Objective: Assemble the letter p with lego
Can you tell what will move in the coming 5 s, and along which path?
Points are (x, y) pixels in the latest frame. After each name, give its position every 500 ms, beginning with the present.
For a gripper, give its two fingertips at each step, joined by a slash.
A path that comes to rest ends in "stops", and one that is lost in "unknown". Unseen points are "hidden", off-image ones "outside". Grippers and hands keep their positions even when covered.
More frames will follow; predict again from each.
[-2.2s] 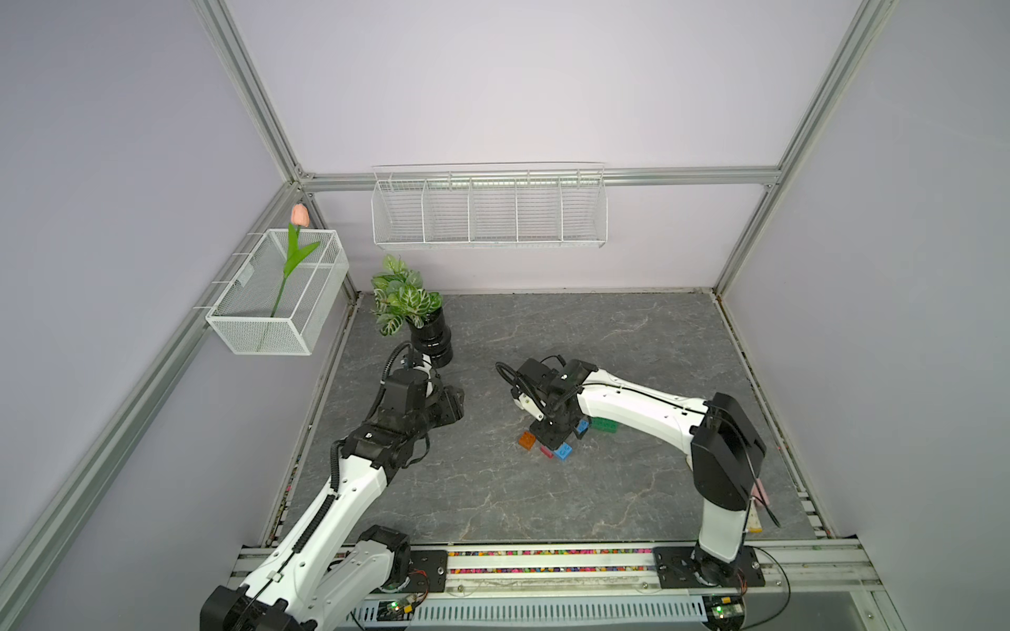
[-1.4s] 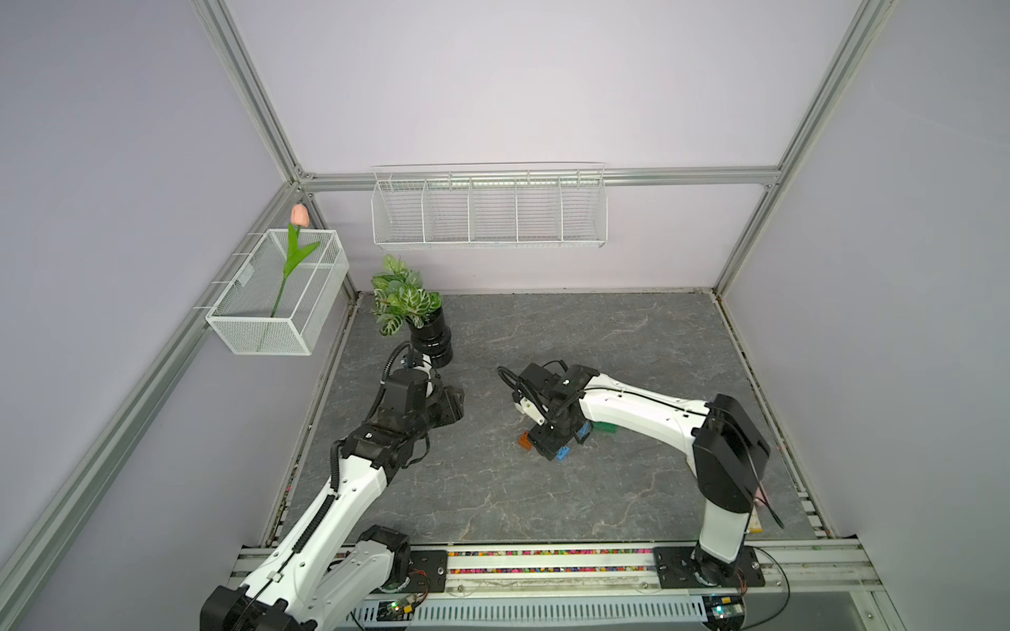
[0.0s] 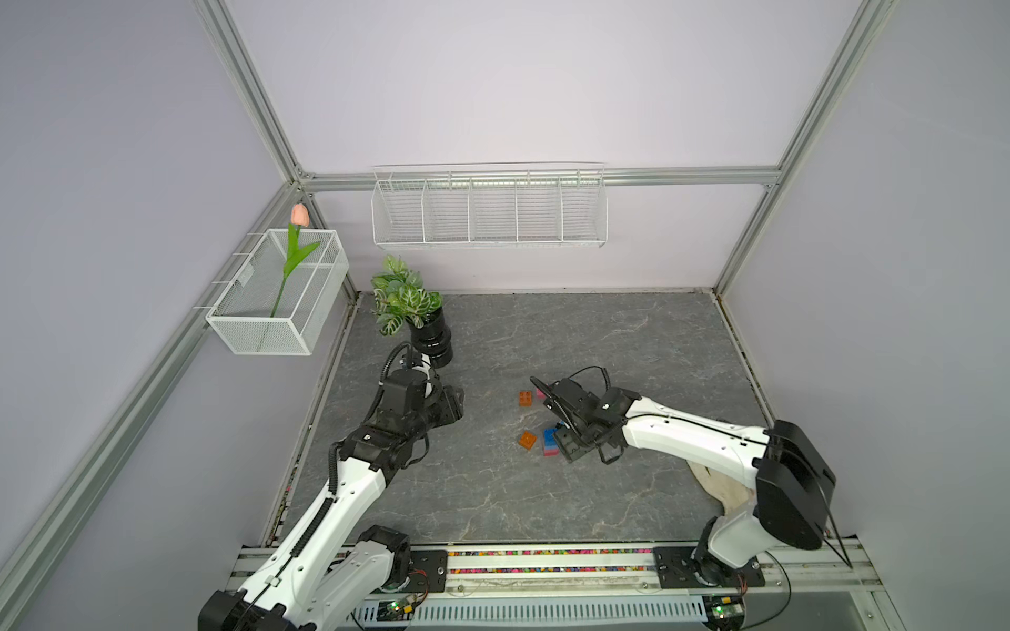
small pink lego brick: (543, 391) hidden (543, 391) (543, 391) (543, 391) (545, 392) (559, 389) (594, 401) (631, 418) stops
robot's left gripper: (438, 398)/(462, 392) (439, 405)/(462, 398) (442, 410)/(465, 405) (442, 408)/(465, 404) (442, 408)/(465, 404) (442, 408)/(465, 404) (473, 406)/(476, 406) (508, 411)/(508, 411) (544, 433)/(544, 433) stops
robot's right gripper: (562, 442)/(585, 428) (531, 397)/(552, 390) (528, 385)/(547, 382) (533, 385)/(550, 383) (535, 386)/(550, 385) (537, 387)/(548, 385) (549, 376)/(561, 375) (614, 412)/(627, 413) (627, 409)/(639, 411) stops

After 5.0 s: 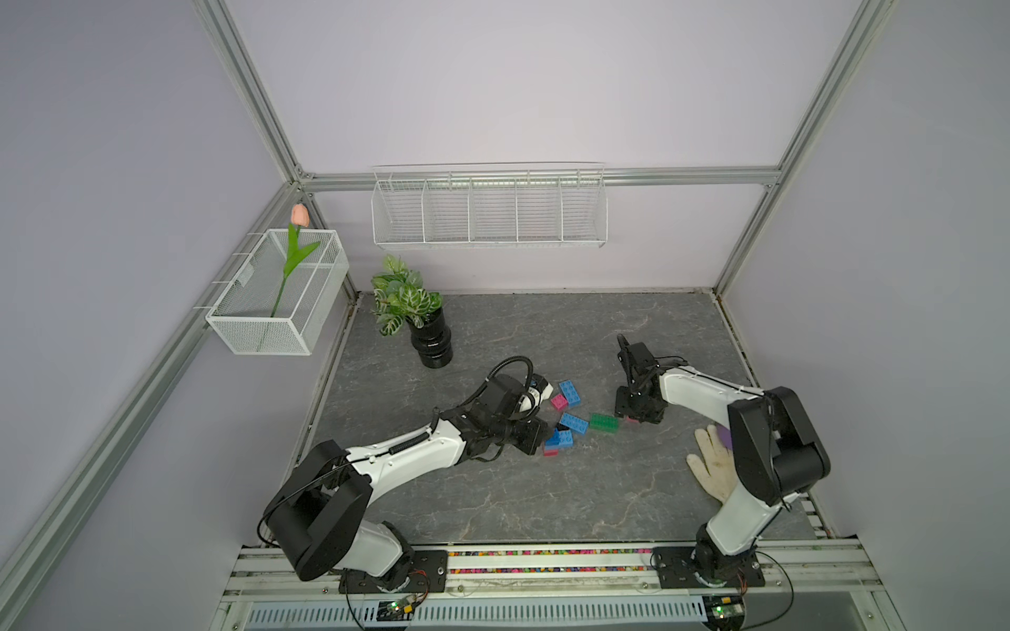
small pink lego brick: (630, 418) (630, 418) (630, 418) (631, 418) (631, 418) hidden hidden (570, 427) stops
robot's right gripper: (621, 409)/(643, 413) (621, 409)/(643, 413) (622, 409)/(642, 413) (625, 410)/(641, 413) (627, 410)/(639, 412) (600, 411)/(611, 409) (575, 418)/(585, 413) (564, 425)/(572, 418) stops

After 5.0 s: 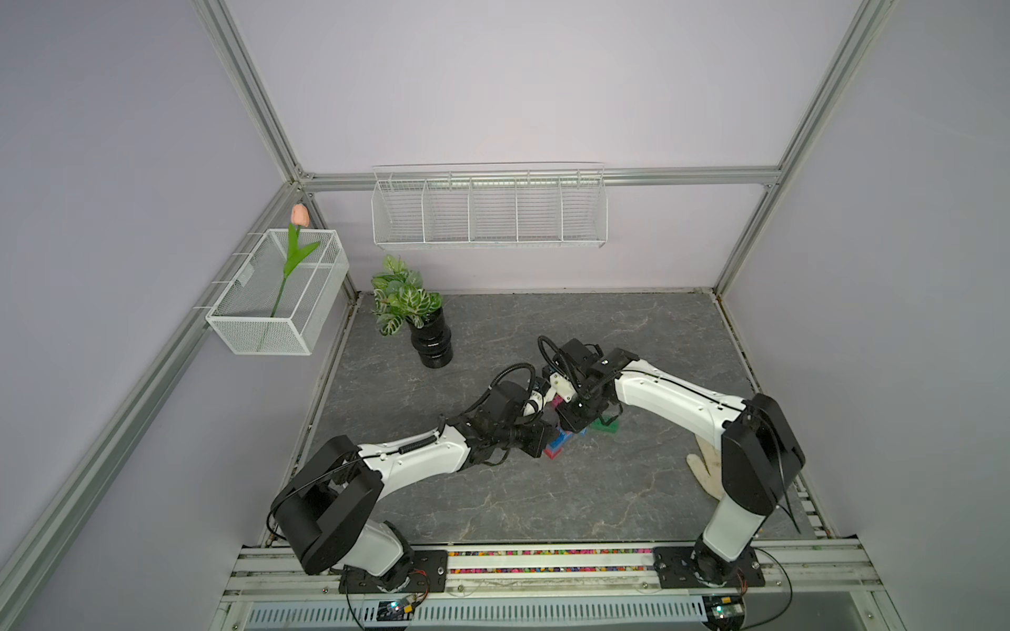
robot's right gripper: (564, 424)/(572, 418) (564, 425)/(572, 417) (562, 425)/(571, 418) (562, 425)/(571, 418) (562, 425)/(571, 418) (562, 426)/(571, 419) (562, 426)/(571, 418) (563, 433)/(577, 421) (566, 426)/(586, 410) (581, 425)/(604, 408) (586, 420)/(610, 405)

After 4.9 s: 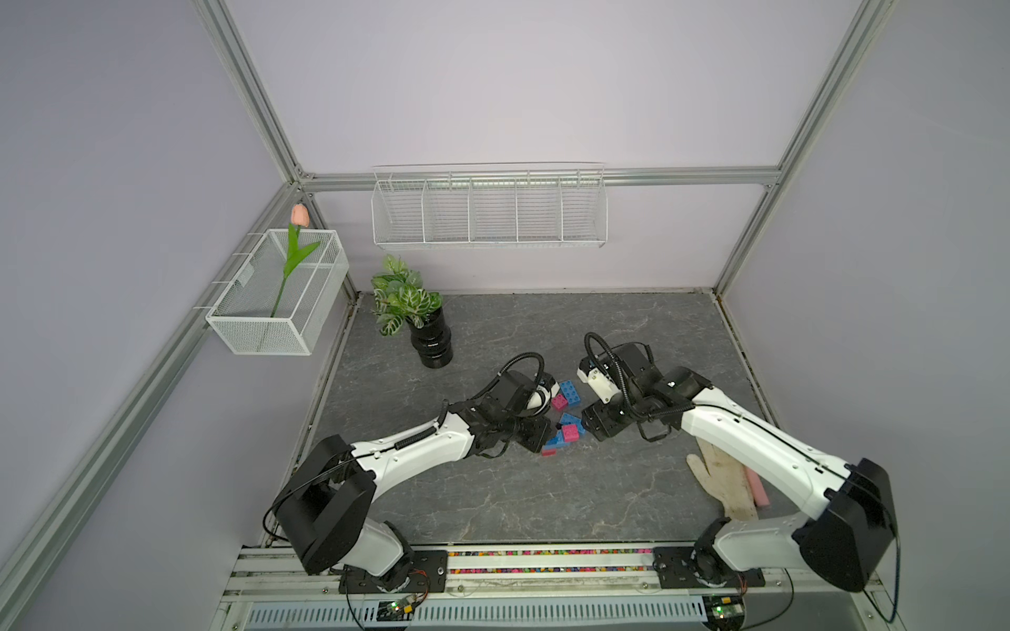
long light blue lego brick: (570, 393) (570, 393) (570, 393) (573, 394) (578, 395) (581, 396) (581, 396) (581, 396) (585, 393) (599, 382) (616, 386)
robot's left gripper: (549, 429)/(556, 432) (543, 415)/(557, 424) (526, 412)/(542, 421) (525, 414)/(540, 422) (525, 414)/(540, 422) (526, 415)/(541, 422) (526, 415)/(542, 423) (525, 413)/(544, 423) (524, 414)/(544, 424) (526, 434)/(543, 456) (536, 428)/(552, 452)
robot's right gripper: (584, 422)/(608, 406) (570, 406)/(595, 395) (552, 383)/(575, 375) (561, 384)/(581, 377) (567, 387)/(583, 382) (571, 388)/(587, 384) (572, 389)/(586, 385) (571, 390)/(584, 387) (572, 391)/(583, 388) (589, 377)/(600, 375) (616, 380)/(628, 379)

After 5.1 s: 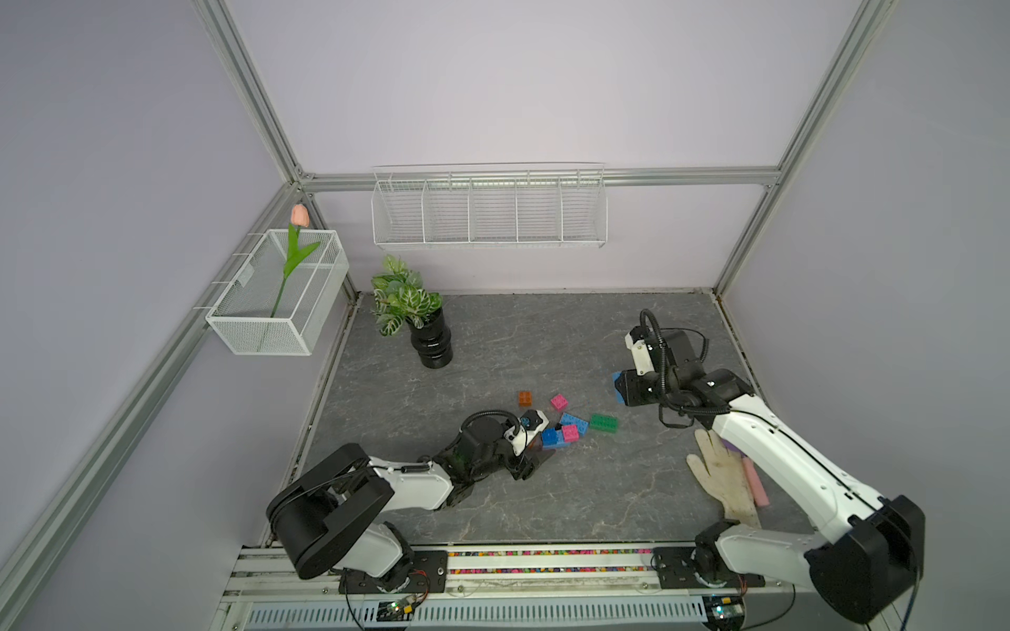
red and blue lego assembly: (555, 440) (556, 439) (563, 441) (593, 459) (604, 468) (604, 463) stops
small pink lego brick: (570, 432) (570, 431) (578, 432) (609, 454) (622, 464) (622, 460) (623, 459) hidden hidden hidden hidden
long light blue lego brick: (620, 388) (629, 398) (636, 399) (641, 386) (639, 397) (625, 433) (610, 454) stops
robot's left gripper: (538, 427)/(554, 451) (547, 430)/(561, 453) (555, 438)/(561, 449) (593, 449)/(597, 463) (606, 466)/(607, 481) (604, 458)/(605, 472) stops
robot's right gripper: (619, 382)/(631, 380) (629, 393)/(641, 392) (631, 397)/(643, 396) (639, 381)/(651, 376) (641, 401)/(649, 390) (633, 437)/(635, 423) (620, 456)/(621, 442) (608, 455)/(608, 441) stops

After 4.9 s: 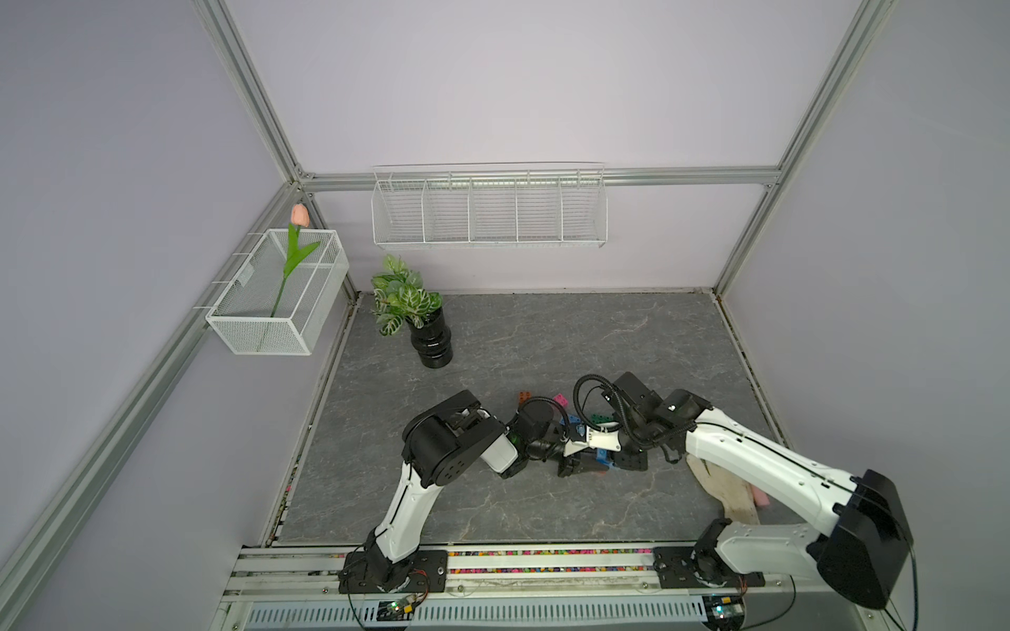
red and blue lego assembly: (601, 459) (601, 457) (600, 454) (598, 452) (597, 450) (597, 450) (600, 449) (595, 424) (583, 383) (576, 358) (576, 360)
small pink lego brick: hidden hidden hidden hidden hidden hidden (620, 445) (611, 418) (597, 374) (587, 346) (585, 349)
long light blue lego brick: (603, 451) (603, 450) (600, 445) (598, 442) (597, 440) (595, 439) (604, 438) (599, 411) (584, 367) (574, 339) (574, 342)
robot's left gripper: (606, 457)/(606, 470) (606, 456)/(605, 468) (604, 452)/(603, 465) (602, 450)/(602, 462) (601, 448)/(601, 461) (601, 448)/(600, 461) (600, 449)/(601, 461) (598, 380)/(605, 390) (573, 361)/(582, 361) stops
robot's right gripper: (609, 455)/(609, 442) (609, 453)/(609, 440) (606, 450)/(607, 437) (604, 449)/(604, 436) (603, 448)/(602, 435) (596, 455)/(596, 431) (616, 430)/(629, 395) (655, 377)/(699, 366) (652, 375)/(693, 374) (651, 380)/(692, 380) (647, 384)/(687, 383)

